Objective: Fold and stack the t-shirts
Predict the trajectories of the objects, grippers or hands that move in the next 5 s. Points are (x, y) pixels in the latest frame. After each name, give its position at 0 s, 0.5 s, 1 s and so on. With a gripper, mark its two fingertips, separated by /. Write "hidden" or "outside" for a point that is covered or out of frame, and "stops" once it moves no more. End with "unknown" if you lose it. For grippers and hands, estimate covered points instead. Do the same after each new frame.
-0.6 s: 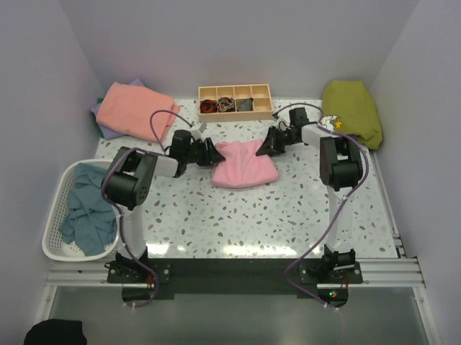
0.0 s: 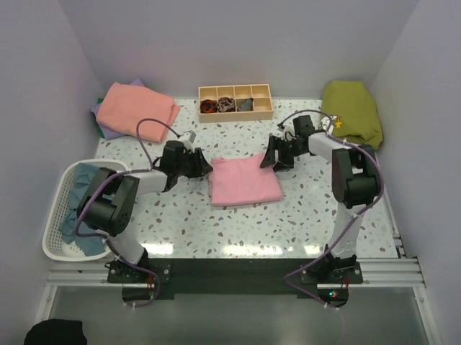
robot's left gripper: (205, 169)/(212, 168) (201, 170)/(209, 170) (204, 174)/(211, 173) (205, 170)/(213, 169) (203, 165)/(211, 164) (205, 170)/(212, 169) (211, 165)/(211, 165) (217, 158)/(217, 158) (225, 152)/(225, 152) (225, 153)/(226, 153) (214, 145)/(222, 145)
robot's right gripper: (261, 166)/(272, 169) (267, 160)/(280, 162) (260, 161)/(272, 163) (260, 161)/(271, 162) (259, 159)/(271, 159) (262, 159)/(267, 158) (262, 157)/(263, 157) (269, 162)/(270, 162) (281, 160)/(281, 160) (284, 166)/(292, 167) (286, 156)/(305, 160)

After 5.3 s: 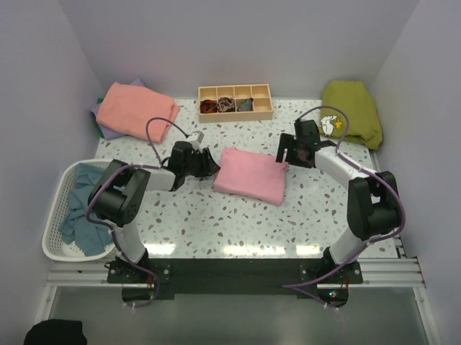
pink t-shirt: (251, 175) (252, 176) (253, 177) (253, 177) (253, 177) (261, 179) (263, 175) (235, 137) (166, 96) (141, 99) (141, 99)
robot's left gripper: (212, 168)/(220, 168) (221, 174)/(227, 174) (202, 166)/(210, 165) (215, 175)/(223, 174) (213, 178)/(224, 178) (231, 174)/(239, 175) (244, 177)/(244, 177) (215, 114)/(215, 114) (147, 74)/(147, 74) (105, 97)/(123, 93) (95, 89)/(120, 83)
robot's right gripper: (278, 160)/(297, 163) (276, 171)/(294, 175) (276, 170)/(294, 175) (276, 170)/(294, 175) (276, 170)/(294, 175) (275, 168)/(293, 173) (275, 168)/(292, 172) (275, 169)/(293, 173) (275, 166)/(292, 171) stops

